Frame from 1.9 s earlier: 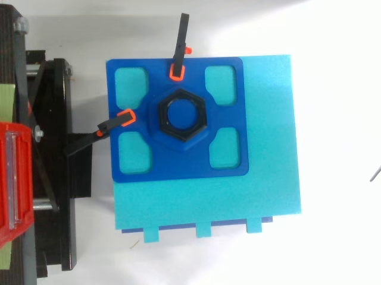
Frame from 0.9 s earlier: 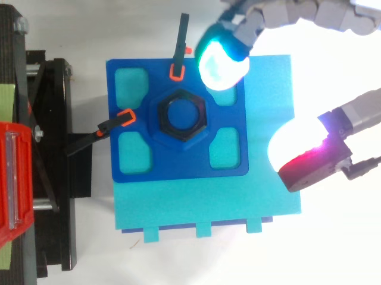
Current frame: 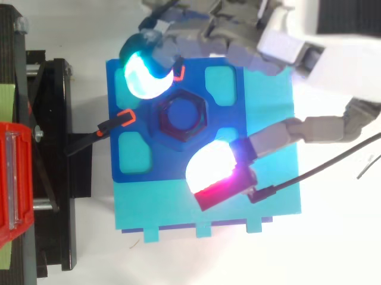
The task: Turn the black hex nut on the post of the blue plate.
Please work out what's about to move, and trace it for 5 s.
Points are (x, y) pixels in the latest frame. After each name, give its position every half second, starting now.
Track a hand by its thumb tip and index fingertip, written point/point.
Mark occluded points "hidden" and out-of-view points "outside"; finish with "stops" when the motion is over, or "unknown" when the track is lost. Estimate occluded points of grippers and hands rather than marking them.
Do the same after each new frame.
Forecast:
five-fingered robot hand: (202, 166)/(149, 82) (178, 196)/(127, 119) (172, 215)/(125, 143) (176, 223)/(133, 155) (182, 219)/(142, 155) (188, 203)/(145, 143) (193, 187)/(148, 132) (197, 164)/(149, 110) (200, 134)/(149, 81) (189, 122)/(135, 63) (172, 160)/(121, 99)

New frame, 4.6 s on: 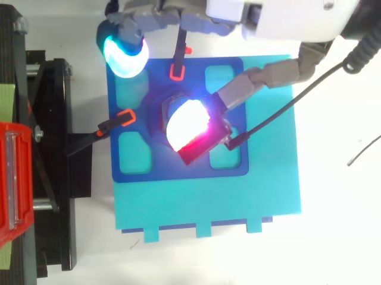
five-fingered robot hand: (183, 124)/(127, 63) (169, 169)/(119, 108) (164, 196)/(119, 136) (173, 192)/(133, 136) (178, 187)/(140, 132) (187, 165)/(145, 114) (200, 127)/(155, 81) (199, 111)/(152, 63) (172, 156)/(124, 98) (170, 189)/(125, 131) (170, 197)/(129, 140)

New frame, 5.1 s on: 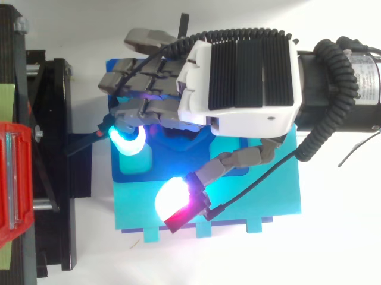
five-fingered robot hand: (171, 198)/(130, 141) (184, 172)/(141, 120) (197, 136)/(150, 89) (192, 133)/(142, 83) (168, 175)/(118, 116) (169, 201)/(122, 141) (180, 200)/(136, 143) (188, 194)/(145, 139) (194, 179)/(147, 128) (201, 156)/(148, 109) (203, 136)/(149, 90)

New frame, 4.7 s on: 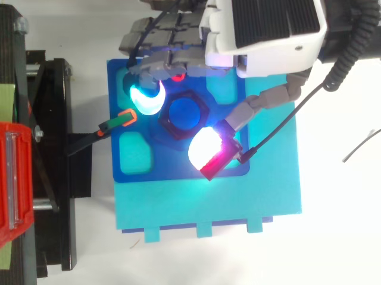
five-fingered robot hand: (203, 148)/(149, 101) (203, 129)/(149, 83) (177, 154)/(120, 98) (171, 192)/(119, 132) (177, 201)/(128, 144) (184, 196)/(137, 141) (193, 177)/(144, 126) (204, 148)/(151, 101) (210, 127)/(153, 81) (196, 151)/(141, 100) (185, 175)/(131, 120)

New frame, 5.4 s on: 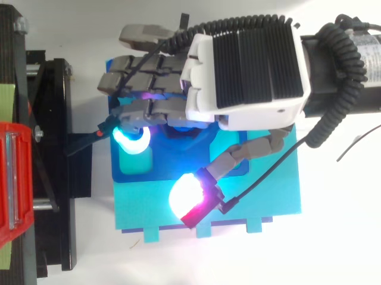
five-fingered robot hand: (185, 194)/(133, 140) (191, 193)/(141, 140) (197, 174)/(146, 123) (207, 150)/(150, 102) (211, 135)/(154, 89) (202, 144)/(143, 94) (186, 171)/(127, 116) (180, 195)/(126, 137) (182, 198)/(131, 142) (189, 185)/(139, 131) (198, 164)/(145, 113)

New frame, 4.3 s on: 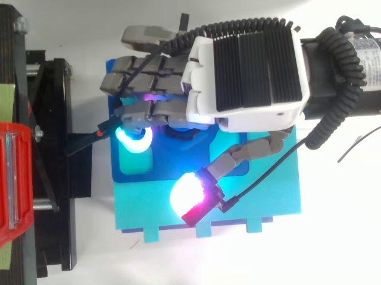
five-fingered robot hand: (185, 194)/(136, 138) (194, 172)/(143, 120) (203, 151)/(149, 102) (204, 144)/(148, 95) (191, 160)/(136, 106) (181, 181)/(129, 123) (176, 211)/(128, 151) (177, 214)/(130, 155) (182, 202)/(136, 145) (185, 190)/(139, 135) (191, 173)/(143, 120)

